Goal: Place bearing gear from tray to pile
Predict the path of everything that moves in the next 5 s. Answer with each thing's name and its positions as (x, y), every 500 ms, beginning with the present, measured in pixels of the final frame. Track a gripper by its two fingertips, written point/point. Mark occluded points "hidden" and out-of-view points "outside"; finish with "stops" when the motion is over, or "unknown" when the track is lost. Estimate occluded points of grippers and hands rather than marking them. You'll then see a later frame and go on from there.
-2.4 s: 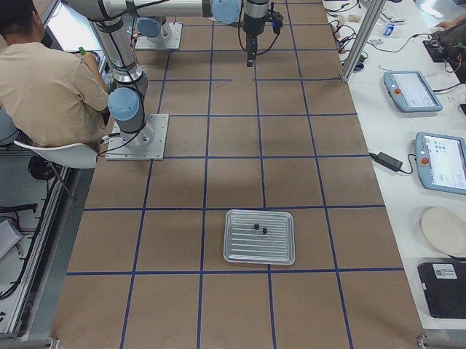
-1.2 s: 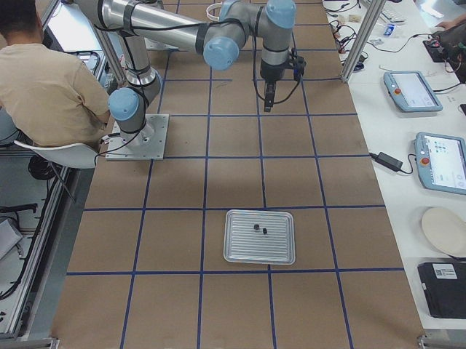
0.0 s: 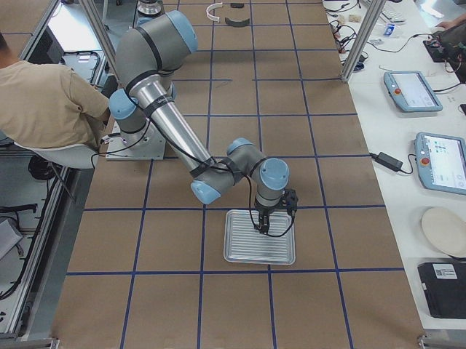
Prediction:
robot's right gripper: (261, 208)/(261, 230) (261, 219)/(262, 240) (261, 222)/(262, 240) (260, 223)/(261, 238) (259, 223)/(260, 235) (258, 225)/(259, 232) (261, 224)/(262, 229) (270, 162)/(271, 167) (260, 96)/(261, 100) (245, 75)/(245, 79) (240, 67)/(240, 71)

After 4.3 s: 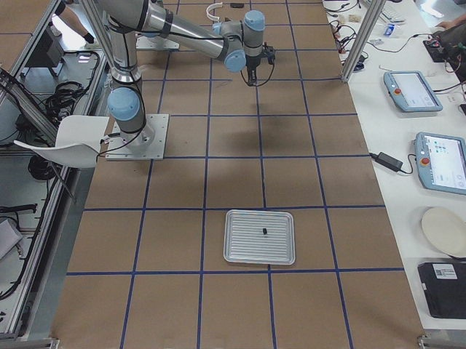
small black bearing gear: hidden hidden hidden hidden hidden hidden hidden (245, 81) (246, 78) (247, 58) hidden
robot's left gripper: outside outside outside outside/(261, 0) (249, 30)/(251, 41) (241, 62)/(243, 72) (243, 70)/(244, 81) (245, 73)/(247, 83) (246, 76)/(247, 79) (248, 59)/(249, 61) (246, 24)/(247, 26)
robot's right gripper: (251, 83)/(252, 86) (241, 69)/(240, 73) (241, 67)/(241, 71) (249, 67)/(249, 80) (256, 97)/(256, 113) (262, 149)/(261, 167) (263, 196)/(265, 217) (265, 219)/(269, 241) (262, 222)/(266, 242) (262, 224)/(266, 240) (266, 227)/(267, 232)

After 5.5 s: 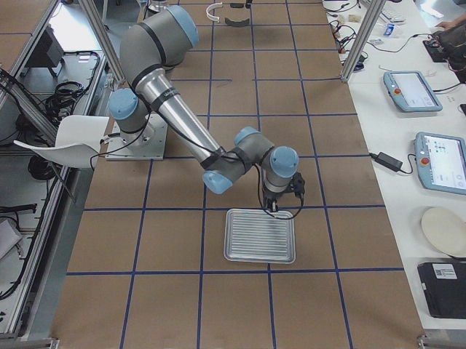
robot's left gripper: (248, 6)/(248, 8) (246, 9)/(246, 11) (245, 7)/(245, 12) (246, 4)/(246, 11) (249, 16)/(250, 25) (247, 27)/(250, 37) (246, 42)/(250, 52) (244, 64)/(248, 74) (245, 71)/(249, 81) (249, 74)/(252, 81) (251, 75)/(252, 78)
robot's right gripper: (267, 200)/(268, 206) (253, 133)/(252, 137) (252, 91)/(252, 95) (250, 73)/(249, 77) (247, 69)/(247, 72) (248, 67)/(245, 78) (256, 80)/(256, 94) (264, 69)/(266, 84) (259, 42)/(262, 56) (251, 41)/(256, 54) (253, 40)/(257, 54)

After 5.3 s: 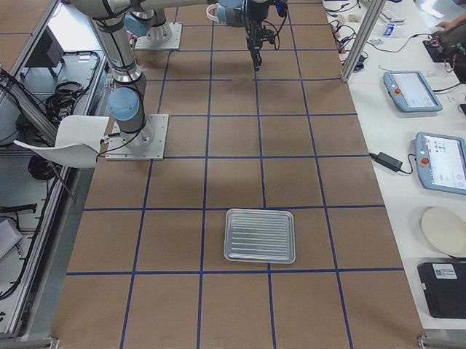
robot's left gripper: (257, 67)/(258, 69) (262, 39)/(262, 42) (257, 14)/(258, 17) (249, 2)/(249, 4) (241, 10)/(241, 12) (241, 16)/(241, 18) (243, 15)/(243, 17) (245, 13)/(245, 16) (246, 10)/(245, 16) outside/(247, 4) outside

